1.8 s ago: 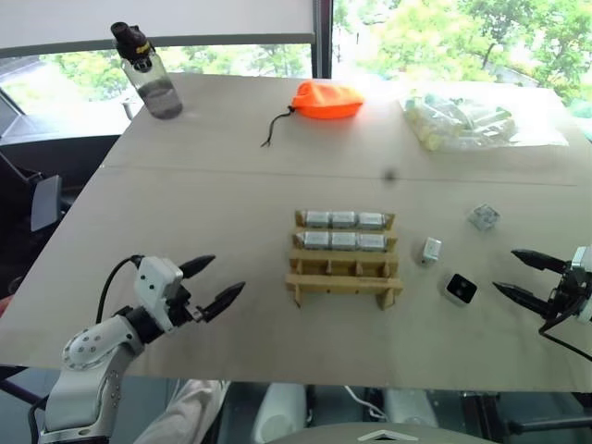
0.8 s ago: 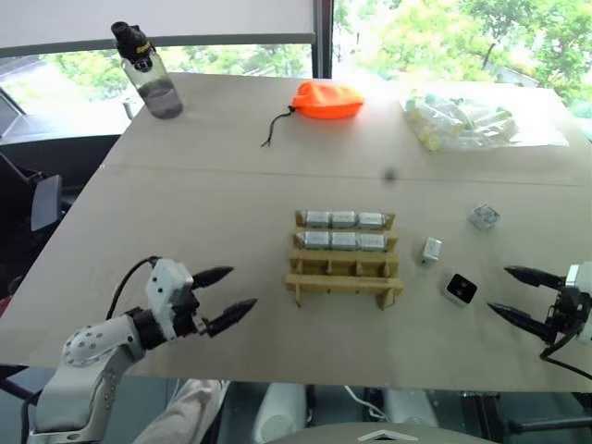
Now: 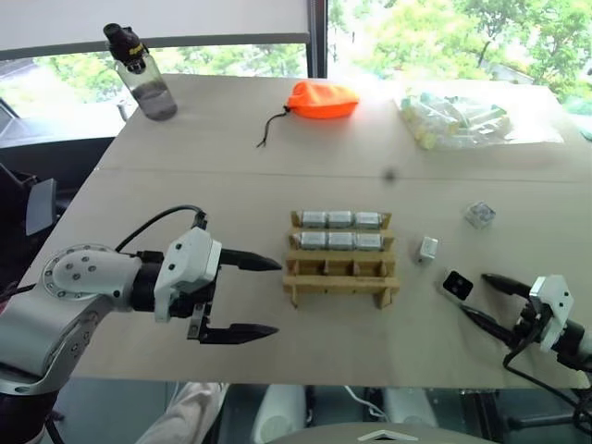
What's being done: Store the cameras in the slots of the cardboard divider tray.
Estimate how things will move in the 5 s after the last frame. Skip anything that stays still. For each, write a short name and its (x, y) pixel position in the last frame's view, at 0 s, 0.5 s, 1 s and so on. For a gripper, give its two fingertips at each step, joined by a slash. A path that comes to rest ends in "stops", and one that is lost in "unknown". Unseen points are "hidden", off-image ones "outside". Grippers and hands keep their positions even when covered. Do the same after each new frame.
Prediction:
small silver camera with black face: (456, 288) (457, 288) (460, 287) (421, 239) (374, 214) (341, 225) (321, 232) (322, 232) (325, 238) (327, 245) (326, 244)
left gripper: (282, 267)/(278, 329) (278, 271)/(276, 333) (278, 267)/(276, 327) (295, 246)/(291, 302) (311, 229)/(307, 280) (319, 220)/(318, 267) (325, 218)/(326, 253) (325, 223)/(329, 244) (331, 214)/(333, 243) (332, 209)/(328, 249) (325, 226)/(320, 265)
right gripper: (481, 276)/(459, 305) (468, 272)/(447, 302) (466, 274)/(447, 297) (427, 226)/(411, 251) (377, 199)/(366, 226) (339, 212)/(336, 235) (316, 219)/(318, 240) (317, 219)/(319, 241) (320, 226)/(322, 246) (321, 233)/(323, 253) (319, 233)/(322, 252)

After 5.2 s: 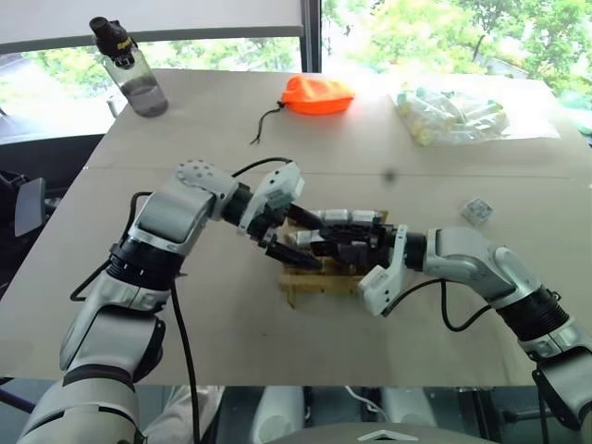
small silver camera with black face: (325, 243) (325, 246) (309, 238) (314, 248) (314, 249) (310, 261) (315, 265) (310, 256) stops
left gripper: (325, 228)/(322, 266) (327, 232)/(326, 252) (307, 222)/(310, 243) (312, 238)/(317, 262) (314, 240)/(317, 262) (309, 248)/(312, 270) (319, 244)/(317, 271) (320, 228)/(314, 276) (297, 224)/(295, 274) (293, 222)/(299, 273) (292, 223)/(299, 274)
right gripper: (318, 232)/(321, 252) (315, 220)/(323, 262) (382, 221)/(365, 274) (447, 263)/(442, 314) (453, 287)/(459, 342) (449, 292)/(455, 350) (445, 288)/(451, 345) (448, 265)/(442, 315) (464, 251)/(426, 262) (454, 255)/(416, 259) (443, 251)/(417, 250)

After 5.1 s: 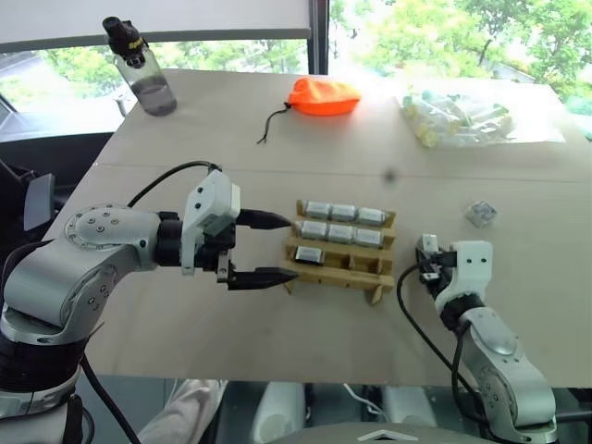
small silver camera: (428, 247) (412, 239) (338, 238) (337, 252) (339, 258) stops
small silver camera: (481, 214) (481, 214) (481, 214) (481, 214) (481, 214) (481, 214) (481, 214) (481, 214) (471, 208) (426, 188) (406, 190)
left gripper: (291, 223)/(299, 275) (290, 232)/(297, 283) (283, 239)/(289, 291) (272, 244)/(277, 299) (268, 250)/(270, 307) (281, 240)/(279, 297) (313, 207)/(310, 262) (324, 188)/(328, 238) (330, 183)/(338, 230) (373, 167)/(385, 204) (375, 173)/(385, 204)
right gripper: (441, 250)/(417, 248) (422, 237)/(399, 239) (339, 228)/(334, 248) (341, 240)/(334, 263) (344, 243)/(339, 268) (376, 228)/(365, 263) (476, 208)/(445, 234) (493, 203)/(465, 221) (478, 198)/(457, 213) (426, 170)/(414, 195) (402, 174)/(398, 197)

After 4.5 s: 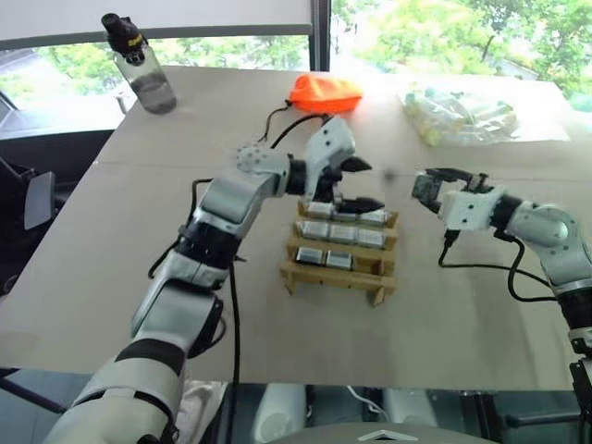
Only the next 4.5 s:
small silver camera: (426, 188) (406, 190) (386, 191) (388, 195) (388, 197) (384, 229) (374, 252) (368, 263) stops
left gripper: (373, 167)/(385, 204) (375, 173)/(385, 204) (376, 179)/(386, 204) (380, 182)/(387, 202) (381, 182)/(388, 202) (379, 215)/(383, 235) (371, 238)/(372, 258) (365, 247)/(366, 269) (367, 235)/(368, 263) (351, 175)/(359, 221)
right gripper: (426, 170)/(414, 195) (402, 174)/(398, 197) (378, 179)/(382, 200) (410, 178)/(405, 209) (451, 173)/(435, 217) (456, 253)/(453, 299) (456, 266)/(463, 316) stops

